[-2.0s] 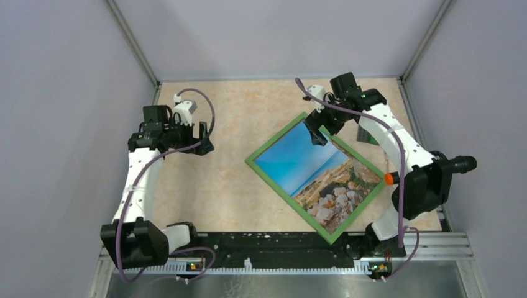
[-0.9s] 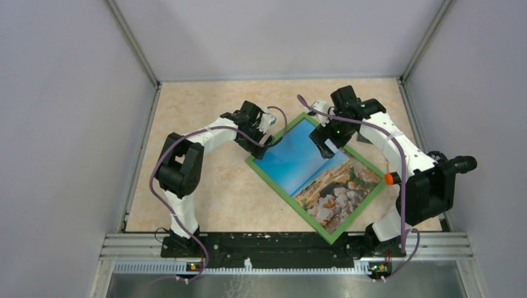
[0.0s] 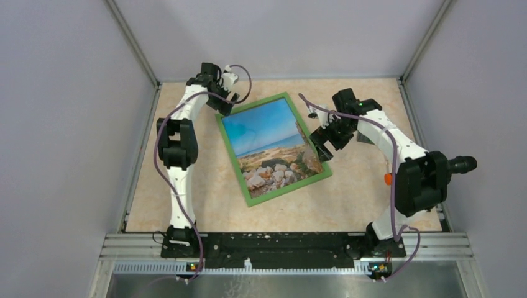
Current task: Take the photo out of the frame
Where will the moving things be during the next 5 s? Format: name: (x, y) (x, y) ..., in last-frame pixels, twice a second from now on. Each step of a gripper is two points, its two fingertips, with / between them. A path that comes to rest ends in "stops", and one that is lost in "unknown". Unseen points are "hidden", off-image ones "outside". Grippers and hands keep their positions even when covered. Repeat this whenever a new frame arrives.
green picture frame with beach photo: (271, 147) (271, 147) (271, 147) (261, 155) (260, 157) (260, 157) (259, 157) (254, 156) (254, 156) (252, 155) (246, 151)
robot's left gripper: (214, 105)/(229, 114) (206, 120)/(223, 126) (202, 142)/(219, 142) (206, 143)/(222, 143) (207, 148)/(223, 148) (212, 154)/(226, 153) (216, 151)/(225, 150) (213, 134)/(225, 140) (246, 184)/(248, 203) (262, 196)/(262, 207) (265, 196)/(265, 196)
robot's right gripper: (321, 160)/(335, 146) (305, 141)/(320, 131) (296, 141)/(311, 133) (291, 158)/(305, 149) (291, 154)/(306, 143) (291, 150)/(307, 142) (286, 162)/(301, 155) (280, 155)/(296, 150) (286, 136)/(306, 133) (291, 141)/(311, 141) (287, 145)/(307, 145)

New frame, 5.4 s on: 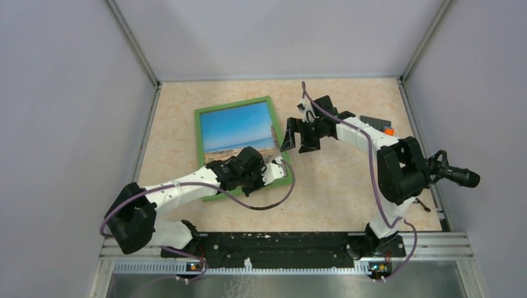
green picture frame with beach photo: (240, 147) (240, 147) (240, 147) (239, 145) (236, 142) (237, 136) (244, 122) (268, 95) (234, 111) (235, 125) (238, 137)
robot's left gripper: (259, 187)/(259, 187) (259, 184)/(259, 184) (259, 183)/(259, 183) (259, 182)/(259, 182) (253, 171)/(258, 186) (234, 129)/(248, 146) (193, 104)/(214, 107) (169, 100)/(190, 97) (158, 102)/(179, 96) (150, 104)/(170, 96) (152, 112)/(173, 105)
robot's right gripper: (282, 149)/(299, 151) (275, 150)/(289, 157) (271, 152)/(285, 161) (270, 153)/(277, 160) (270, 153)/(272, 156) (267, 143)/(270, 145) (271, 122)/(274, 123) (284, 93)/(288, 92) (263, 117)/(265, 112) (260, 142)/(260, 138) (261, 158)/(261, 155)

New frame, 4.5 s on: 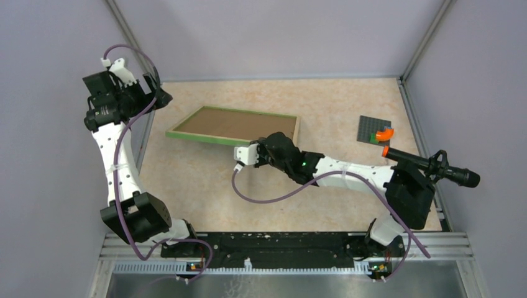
green picture frame with beach photo: (236, 126) (238, 137) (240, 143) (239, 147) stops
robot's left gripper: (150, 104)/(170, 96) (152, 111)/(173, 105) (155, 122)/(176, 117) (158, 127)/(179, 122) (163, 132)/(184, 129) (181, 141)/(198, 143) (210, 138)/(224, 142) (214, 146)/(228, 148) stops
robot's right gripper: (260, 142)/(260, 138) (261, 158)/(261, 155) (261, 173)/(261, 166) (258, 186)/(258, 164) (255, 203)/(252, 179) (255, 146)/(266, 123) (320, 101)/(342, 87) (380, 117)/(405, 115) (386, 142)/(406, 141) (384, 156)/(402, 154) (386, 156)/(401, 154)

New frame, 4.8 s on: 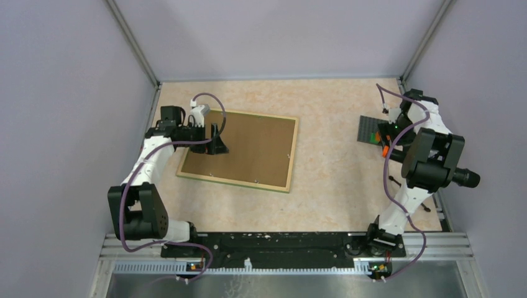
thin clear-handled screwdriver: (387, 161) (387, 161) (386, 160) (384, 157) (369, 140) (334, 123) (292, 114) (265, 123) (257, 127) (252, 130) (254, 131)
robot's left gripper: (213, 148)/(228, 150) (213, 149)/(228, 151) (213, 150)/(228, 151) (213, 149)/(228, 150) (213, 146)/(228, 147) (211, 129)/(226, 133) (234, 113)/(245, 117) (259, 125)/(265, 126) (263, 128)/(263, 128) (246, 126)/(246, 126) (246, 128)/(246, 128)
robot's right gripper: (386, 156)/(403, 154) (384, 154)/(397, 153) (382, 161)/(392, 160) (385, 161)/(386, 161) (375, 148)/(375, 148) (336, 107)/(336, 107) (290, 112)/(290, 112) (268, 127)/(268, 126) (265, 132)/(265, 130) (266, 144)/(270, 124) (266, 140)/(266, 140)

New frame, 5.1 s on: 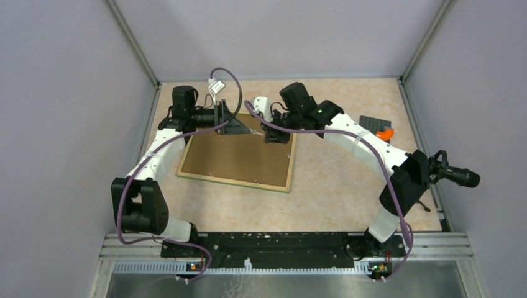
thin clear-handled screwdriver: (255, 132) (259, 136) (259, 136) (260, 137) (252, 146) (244, 154) (257, 149) (274, 143) (277, 148) (280, 152) (282, 154)
robot's left gripper: (248, 130)/(250, 130) (256, 138)/(258, 137) (257, 137)/(258, 136) (257, 137)/(257, 137) (247, 140)/(247, 140) (238, 152)/(239, 153) (262, 152)/(263, 154) (272, 140)/(273, 141) (277, 143)/(278, 145) (283, 152)/(283, 154) (281, 156)/(281, 158)
robot's right gripper: (265, 140)/(265, 140) (263, 142)/(263, 141) (263, 142)/(263, 141) (264, 144)/(264, 143) (267, 143)/(274, 125) (284, 135)/(297, 125) (291, 125)/(304, 119) (285, 119)/(296, 113) (288, 127)/(292, 125) stops

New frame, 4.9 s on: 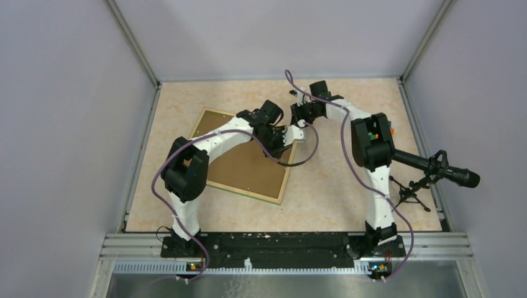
green picture frame with beach photo: (239, 155) (239, 155) (239, 155) (239, 155) (239, 155) (239, 155) (244, 145) (247, 140) stops
thin clear-handled screwdriver: (282, 154) (282, 157) (280, 160) (280, 160) (277, 157) (263, 161) (256, 163) (255, 161) (259, 158) (263, 161) (265, 161)
robot's left gripper: (280, 156)/(281, 158) (283, 159)/(283, 161) (280, 161)/(280, 163) (278, 161)/(278, 163) (273, 158)/(273, 160) (258, 164)/(258, 166) (252, 167)/(253, 169) (254, 163)/(254, 165) (259, 160)/(260, 162) (262, 162)/(262, 163) (264, 163)/(264, 165)
robot's right gripper: (290, 130)/(293, 128) (290, 130)/(293, 128) (290, 130)/(293, 129) (290, 130)/(293, 129) (290, 131)/(293, 129) (288, 132)/(294, 129) (287, 121)/(293, 117) (294, 120)/(308, 113) (295, 142)/(309, 138) (294, 149)/(306, 147) (294, 150)/(305, 148)

